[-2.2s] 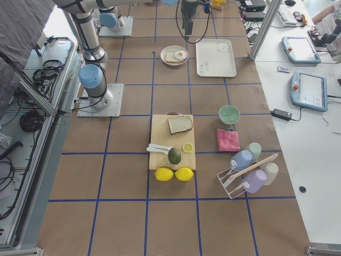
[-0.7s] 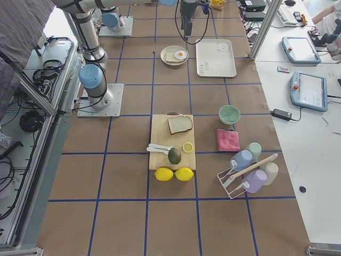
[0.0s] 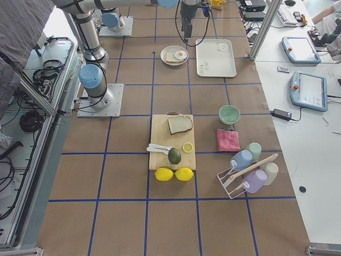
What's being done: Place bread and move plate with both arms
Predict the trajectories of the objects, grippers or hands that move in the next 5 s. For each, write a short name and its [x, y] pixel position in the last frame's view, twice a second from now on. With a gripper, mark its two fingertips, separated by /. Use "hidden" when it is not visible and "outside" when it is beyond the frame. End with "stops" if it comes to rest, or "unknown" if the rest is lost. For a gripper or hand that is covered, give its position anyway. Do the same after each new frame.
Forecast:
robot's right gripper: [183, 31]/[185, 42] [183, 32]/[185, 43] [186, 30]/[189, 41] [189, 30]/[190, 40] [189, 32]/[191, 43] [190, 37]/[193, 48] [187, 62]/[190, 76] [190, 104]/[194, 119] [186, 115]/[189, 130] [183, 117]/[187, 132] [181, 119]/[185, 133]

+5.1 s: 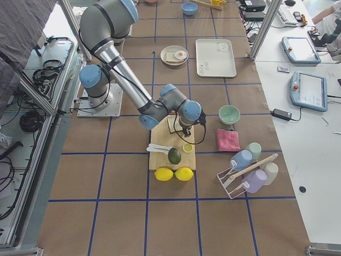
brown-crusted bread slice: [180, 124] [177, 123] [174, 122] [174, 111] [178, 77] [182, 42] [180, 47] [177, 51] stops
robot's right gripper: [181, 120]/[184, 133] [180, 126]/[181, 130] [175, 126]/[176, 128] [176, 112]/[176, 113] [190, 73]/[190, 74] [184, 38]/[184, 39] [177, 39]/[178, 40] [173, 44]/[173, 46] [174, 47]/[175, 48] [179, 43]/[183, 50] [187, 36]/[194, 48]

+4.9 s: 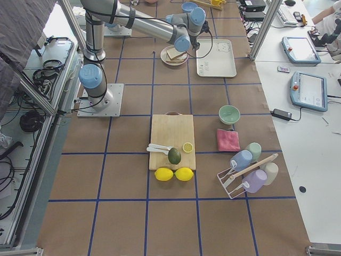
brown-crusted bread slice: [176, 52] [176, 52] [176, 52] [176, 52] [176, 52] [176, 52] [178, 50] [185, 48] [200, 45] [214, 43] [213, 46]
round cream plate: [174, 55] [174, 55] [174, 55] [174, 55] [174, 55] [174, 55] [177, 54] [184, 52] [199, 49] [215, 47] [213, 50]
robot's left gripper: outside outside [176, 10]/[180, 15] [173, 29]/[177, 34] [170, 39]/[174, 44] [171, 44]/[173, 48] [173, 46]/[173, 47] [180, 41]/[180, 41] [196, 35]/[196, 35] [209, 39]/[209, 39] [208, 46]/[208, 46]
robot's right gripper: [186, 38]/[193, 49] [194, 30]/[201, 42] [184, 23]/[189, 34] [184, 24]/[188, 35] stops

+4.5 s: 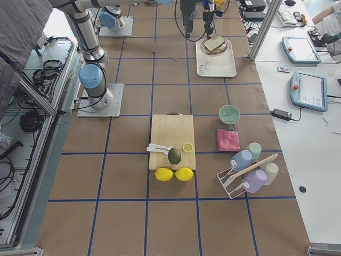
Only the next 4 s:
brown-crusted bread slice: [214, 43] [213, 46] [211, 49] [209, 52] stops
round cream plate: [215, 47] [213, 50] [212, 52] stops
robot's left gripper: [209, 39]/[209, 39] [208, 46]/[208, 46] [206, 47]/[207, 48] [206, 39]/[209, 41] [198, 22]/[202, 25] [189, 4]/[192, 9] outside outside outside

